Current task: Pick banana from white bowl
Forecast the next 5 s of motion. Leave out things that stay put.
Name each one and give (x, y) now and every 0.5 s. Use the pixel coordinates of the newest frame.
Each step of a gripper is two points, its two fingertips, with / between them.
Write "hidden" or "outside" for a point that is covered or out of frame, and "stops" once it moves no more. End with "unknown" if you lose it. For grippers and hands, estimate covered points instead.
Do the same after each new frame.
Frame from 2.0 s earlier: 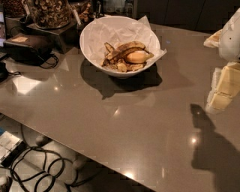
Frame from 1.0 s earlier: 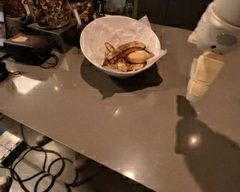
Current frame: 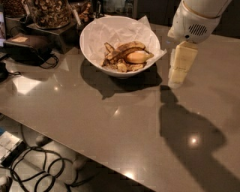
robot gripper: (174, 86)/(169, 35) (165, 72)/(163, 26) (155, 56)/(155, 15) (149, 51)/(151, 11) (140, 50)/(141, 13) (132, 49)/(133, 17) (130, 49)/(132, 19) (129, 50)/(131, 21) (130, 50)/(131, 24) (130, 51)/(131, 26) (130, 52)/(131, 28)

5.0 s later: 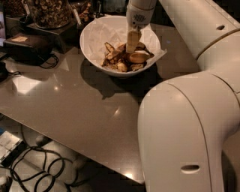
brown overripe banana: (125, 51) (125, 51) (124, 51) (123, 50) (126, 47) (129, 45) (130, 43) (128, 44) (128, 44) (128, 45) (126, 45)
robot gripper: (130, 52)/(131, 28) (129, 53)/(131, 37) (129, 53)/(131, 43) (129, 52)/(131, 43) (131, 50)/(133, 41) (132, 49)/(134, 40) (132, 48)/(134, 39) stops

